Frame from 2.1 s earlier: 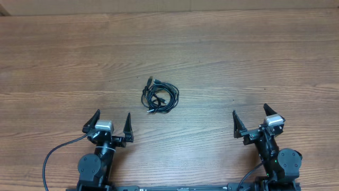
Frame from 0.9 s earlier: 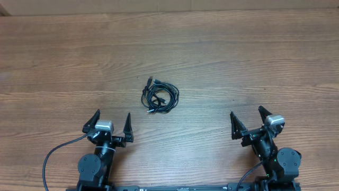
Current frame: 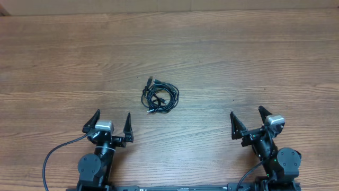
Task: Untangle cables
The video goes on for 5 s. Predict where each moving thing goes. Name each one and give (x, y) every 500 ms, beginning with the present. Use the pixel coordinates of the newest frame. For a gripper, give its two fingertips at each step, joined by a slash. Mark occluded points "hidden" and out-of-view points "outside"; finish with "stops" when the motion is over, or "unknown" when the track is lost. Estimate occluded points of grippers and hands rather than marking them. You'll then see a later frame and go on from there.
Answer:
robot's left gripper: (100, 111)/(128, 114) (100, 111)/(128, 114) (100, 111)/(128, 114) (100, 111)/(129, 114) (100, 111)/(129, 114) (101, 115)/(128, 117) (97, 114)/(126, 116) (98, 97)/(127, 99) (103, 89)/(131, 91) (113, 99)/(139, 103) (124, 92)/(150, 98)

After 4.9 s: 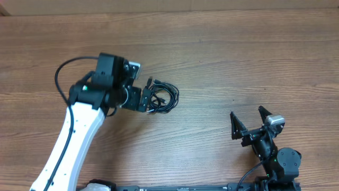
robot's left gripper: (123, 93)/(149, 99) (127, 99)/(151, 104) (132, 102)/(155, 106) (133, 101)/(156, 104) (134, 97)/(157, 100) (133, 93)/(156, 95) (134, 97)/(156, 99) (133, 92)/(155, 94) (141, 97)/(162, 101) (140, 97)/(162, 101) (139, 94)/(162, 98)

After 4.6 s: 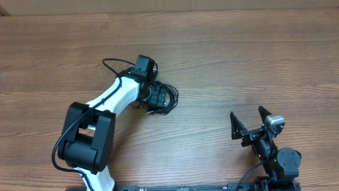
coiled black cable bundle: (160, 98) (159, 97) (158, 97) (157, 96) (158, 96) (165, 97) (173, 98) (179, 98) stops
robot's left gripper: (140, 96)/(162, 100) (138, 95)/(160, 98) (137, 95)/(154, 97) (141, 95)/(149, 97) (146, 95)/(146, 96) (152, 98)/(152, 98) (166, 100)/(166, 100) (169, 100)/(169, 100) stops

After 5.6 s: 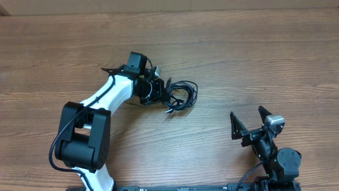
coiled black cable bundle: (179, 96) (179, 96) (179, 96) (178, 96) (178, 95) (178, 95) (178, 92) (179, 88) (179, 84) (178, 83) (177, 82)
robot's left gripper: (169, 98)/(169, 98) (169, 98)/(169, 98) (169, 98)/(169, 98) (169, 98)/(169, 98) (168, 98)/(168, 98) (168, 97)/(168, 97) (168, 98)/(168, 98) (168, 89)/(168, 89) stops
robot's right gripper: (232, 115)/(257, 107) (232, 115)/(257, 107) (232, 115)/(257, 107) (232, 115)/(257, 107) (232, 115)/(257, 107) (232, 115)/(257, 107) (232, 115)/(257, 107) (232, 115)/(257, 107) (232, 115)/(257, 107) (231, 114)/(255, 105) (225, 121)/(243, 108)

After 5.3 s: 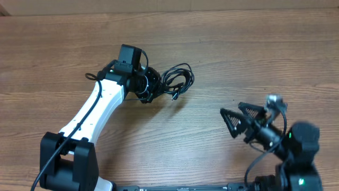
coiled black cable bundle: (176, 81) (176, 82) (178, 81) (182, 81) (186, 81) (189, 80) stops
robot's left gripper: (167, 89)/(167, 89) (167, 90)/(167, 90) (166, 89)/(166, 89) (174, 93)/(174, 93) (178, 91)/(179, 90) (182, 90)/(183, 90) stops
robot's right gripper: (222, 111)/(238, 104) (211, 93)/(216, 88) (187, 102)/(196, 99) (186, 97)/(198, 95) (188, 97)/(198, 96) (189, 98)/(198, 97) (190, 98)/(197, 97) (190, 99)/(196, 98) (190, 96)/(194, 95) (192, 95)/(192, 95) (186, 96)/(195, 95)

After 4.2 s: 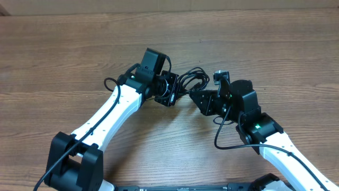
coiled black cable bundle: (193, 82) (192, 81) (192, 79) (194, 76) (195, 75) (196, 74) (196, 73) (195, 72) (192, 71) (198, 71) (200, 72)
robot's left gripper: (185, 91)/(185, 91) (184, 92)/(184, 91) (183, 89)/(183, 89) (185, 84)/(185, 84) (185, 83)/(185, 83) (186, 82)/(186, 82) (186, 81)/(186, 81) (184, 79)/(184, 79) (182, 78)/(182, 78) (187, 78)/(187, 78) (190, 78)/(190, 78)
robot's right gripper: (192, 95)/(193, 95) (191, 95)/(193, 95) (185, 96)/(195, 94) (188, 94)/(195, 93) (190, 92)/(196, 91) (193, 92)/(195, 92) (197, 93)/(197, 93) (196, 98)/(200, 98) (190, 91)/(200, 91) (193, 88)/(204, 89) (200, 88)/(202, 88)

